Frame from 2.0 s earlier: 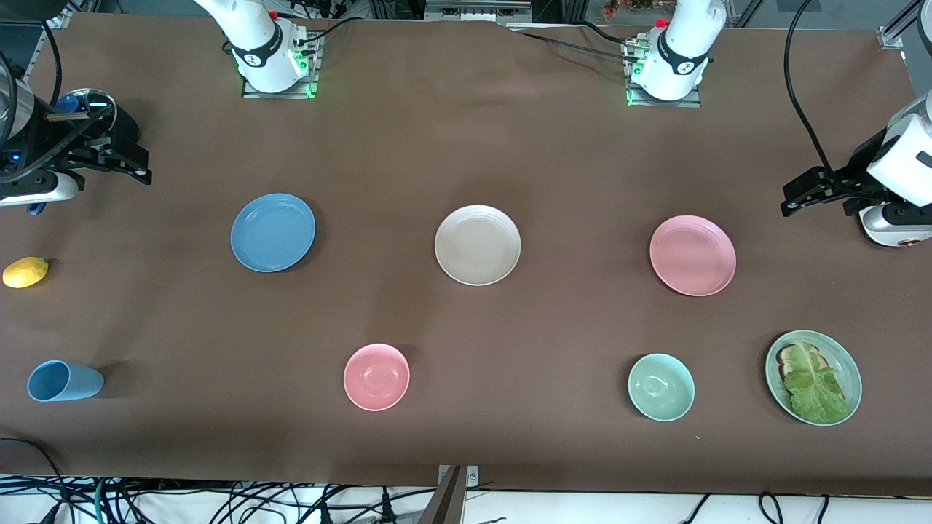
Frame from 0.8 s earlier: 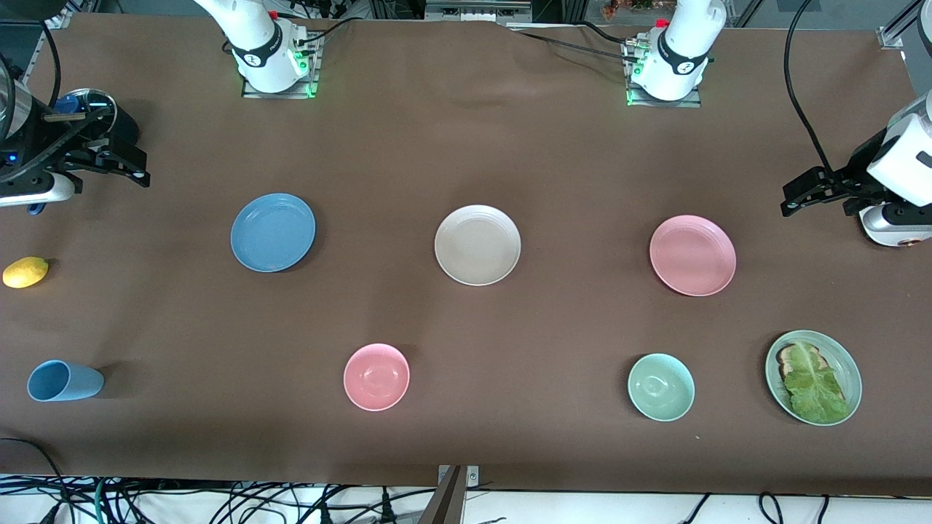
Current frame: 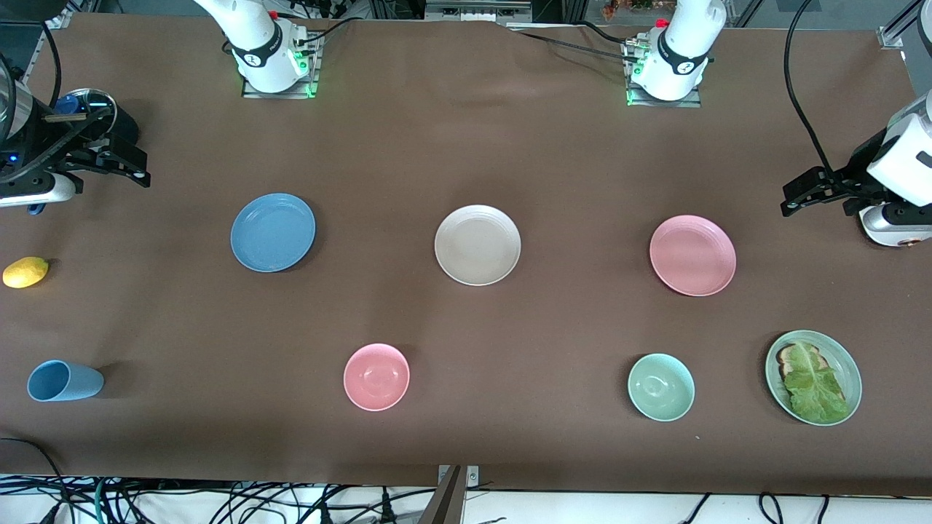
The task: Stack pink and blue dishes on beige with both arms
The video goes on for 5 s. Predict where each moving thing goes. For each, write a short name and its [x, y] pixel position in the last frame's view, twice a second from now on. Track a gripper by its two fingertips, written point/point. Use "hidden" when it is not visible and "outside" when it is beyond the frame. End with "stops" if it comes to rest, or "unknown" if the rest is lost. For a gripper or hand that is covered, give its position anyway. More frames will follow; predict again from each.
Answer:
robot's left gripper: [785, 210]/[843, 209] [785, 210]/[843, 209] [785, 210]/[843, 209] [785, 210]/[843, 209] [784, 219]/[839, 217] [789, 235]/[841, 233] [780, 257]/[828, 253] [751, 270]/[793, 269] [723, 257]/[760, 260] [714, 250]/[746, 254] [727, 251]/[734, 252]

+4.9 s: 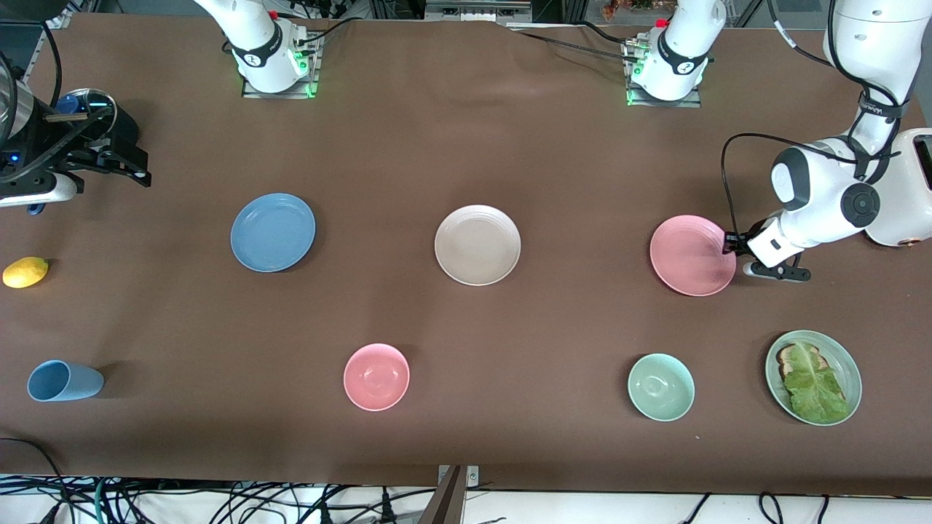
pink plate: [693, 255] [688, 251] [652, 257] [584, 245] [521, 233] [502, 235] [487, 240] [479, 244] stops
robot's left gripper: [725, 250]/[736, 252] [726, 254]/[729, 254] [697, 254]/[699, 254] [624, 239]/[626, 238] [558, 218]/[560, 218] [533, 215]/[535, 215] [524, 223]/[526, 223] [512, 232]/[523, 229] [521, 254]/[556, 241] [593, 289]/[630, 276] [670, 296]/[709, 288]

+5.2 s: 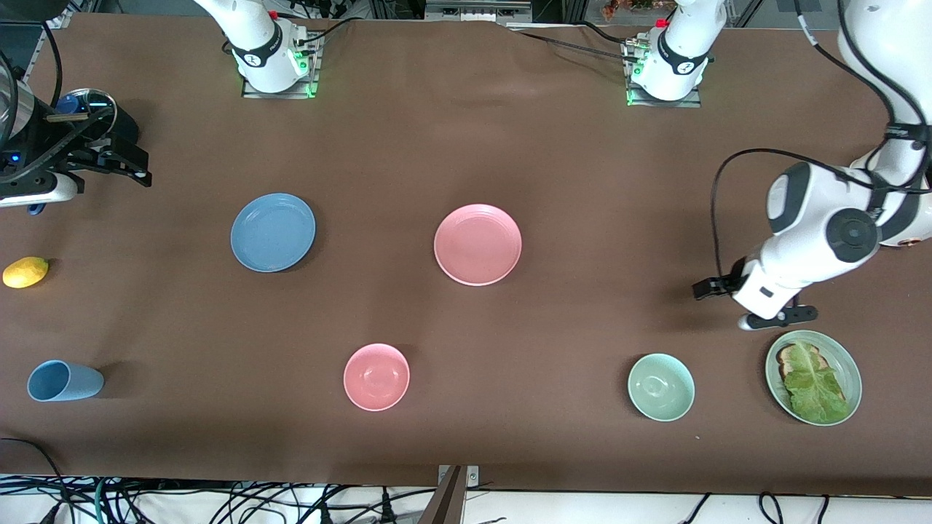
robot's left gripper: [700, 294]/[740, 288] [750, 276]/[795, 273] [780, 210]/[833, 207] [813, 172]/[875, 170] [785, 181]/[842, 182] [785, 194]/[843, 194] stops
robot's right gripper: [85, 187]/[146, 182] [83, 189]/[144, 183] [77, 193]/[137, 190] [98, 203]/[155, 199] [147, 237]/[196, 233] [185, 243]/[227, 239] [186, 245]/[226, 241] [197, 250]/[232, 246] [204, 249]/[235, 246] [215, 245]/[242, 242] [226, 244]/[239, 242]

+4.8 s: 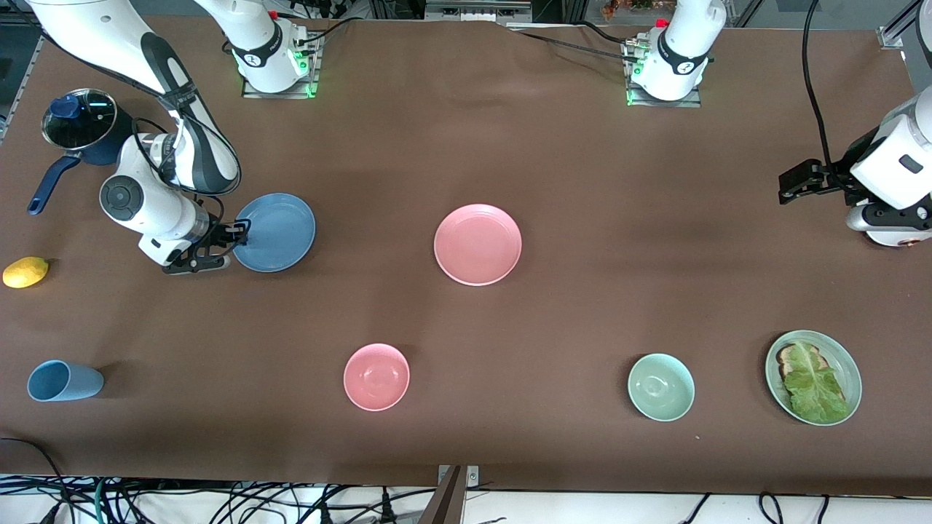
blue plate: [272, 233] [274, 234] [275, 241] [270, 254] [306, 259] [378, 254] [422, 250] [449, 248] [475, 245] stops
robot's right gripper: [223, 244]/[242, 242] [230, 242]/[236, 242] [230, 243]/[231, 243] [217, 260]/[218, 260] [242, 266]/[243, 266] [329, 257]/[330, 257] [393, 240]/[394, 240] [433, 238]/[435, 238] [434, 237]/[435, 238] [431, 237]/[432, 237] [410, 246]/[435, 249]

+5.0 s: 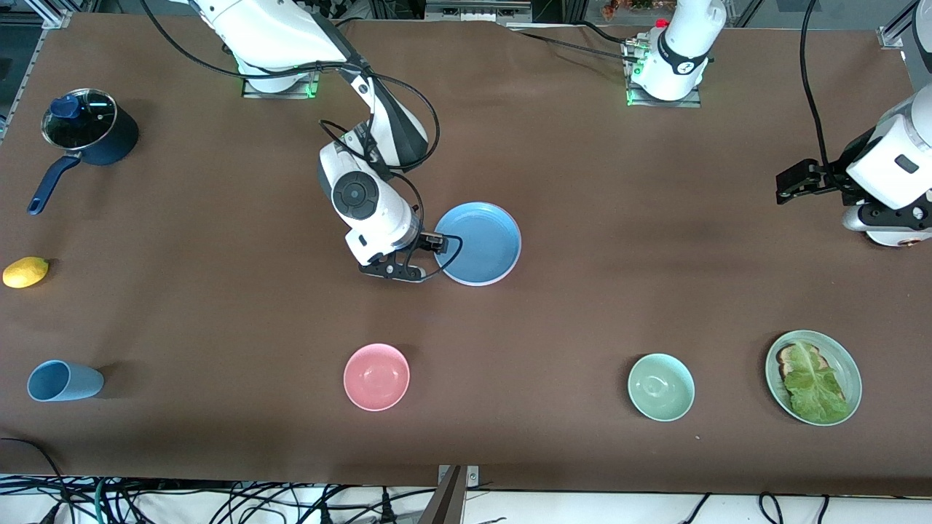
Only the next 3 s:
robot's right gripper: [409, 246]/[436, 250] [368, 255]/[409, 258] [287, 254]/[334, 252] [206, 236]/[257, 231] [141, 202]/[194, 195] [122, 185]/[177, 178] [98, 193]/[155, 188]

